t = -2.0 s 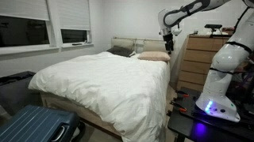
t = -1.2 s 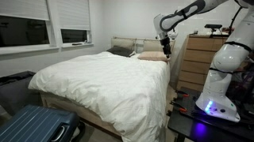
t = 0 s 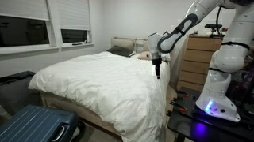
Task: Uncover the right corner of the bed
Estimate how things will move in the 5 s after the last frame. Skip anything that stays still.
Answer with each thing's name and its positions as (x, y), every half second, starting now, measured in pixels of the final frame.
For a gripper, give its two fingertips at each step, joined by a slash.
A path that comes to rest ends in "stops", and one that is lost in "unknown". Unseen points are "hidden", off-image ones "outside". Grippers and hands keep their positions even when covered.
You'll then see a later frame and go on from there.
gripper: (159, 74)/(159, 79) (155, 83)/(155, 89) (151, 91)/(151, 97) (146, 94)/(145, 102) (143, 96)/(142, 105) (140, 96)/(140, 105) (140, 98)/(139, 107) (140, 99)/(139, 106) (140, 100)/(139, 103) (143, 99)/(143, 99) (147, 91)/(147, 91)

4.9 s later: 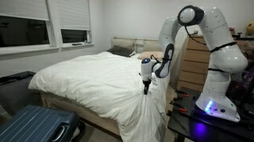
white duvet: (114, 86) (114, 86) (114, 85) (114, 84) (113, 82) (112, 80) (114, 86) stops
gripper: (147, 92)/(147, 92) (146, 84)/(146, 84) (145, 74)/(145, 74) (144, 65)/(144, 65) (142, 56)/(142, 56) (139, 51)/(139, 51) (140, 38)/(140, 38) (143, 39)/(141, 40) (144, 38)/(142, 39) (143, 41)/(144, 42) (143, 50)/(145, 50)

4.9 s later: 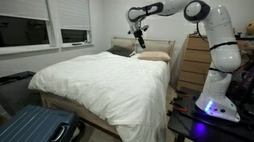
gripper: (143, 49)/(144, 49) (144, 60)/(147, 61) (148, 79)/(152, 82) (153, 101)/(159, 109) (148, 109)/(152, 120) (137, 115)/(139, 128) (128, 120)/(128, 133) (129, 123)/(130, 136) (129, 122)/(129, 128) (121, 109)/(121, 109) (118, 95)/(118, 95)

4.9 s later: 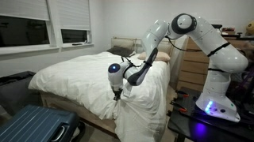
white duvet: (114, 86) (114, 85) (113, 83) (111, 77) (110, 74) stops
gripper: (119, 99)/(119, 99) (118, 80)/(118, 80) (123, 61)/(123, 61) (131, 48)/(131, 48) (138, 39)/(138, 39) (143, 41)/(143, 41) (147, 43)/(145, 44) (146, 41)/(141, 43) (144, 43)/(139, 44) (148, 48)/(145, 49) (152, 54)/(151, 54)

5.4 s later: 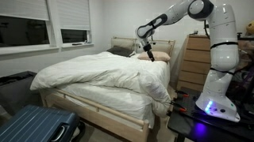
gripper: (154, 61)/(153, 62) (157, 73)/(157, 75) (157, 79)/(156, 83) (157, 78)/(153, 82) (157, 81)/(154, 86) (156, 83)/(155, 88) (157, 81)/(157, 86) (156, 83)/(156, 85) (156, 82)/(156, 83) (153, 71)/(153, 71) (149, 56)/(149, 56)

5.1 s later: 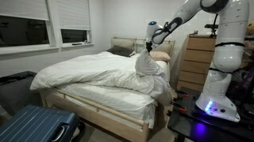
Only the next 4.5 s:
gripper: (148, 54)/(148, 54) (143, 43)/(143, 43) (139, 35)/(138, 35) (137, 34)/(135, 35) (135, 34)/(131, 36) (138, 38)/(134, 40) (146, 44)/(143, 46) (155, 49)/(153, 51) (160, 51)/(158, 52) (159, 51)/(157, 52)

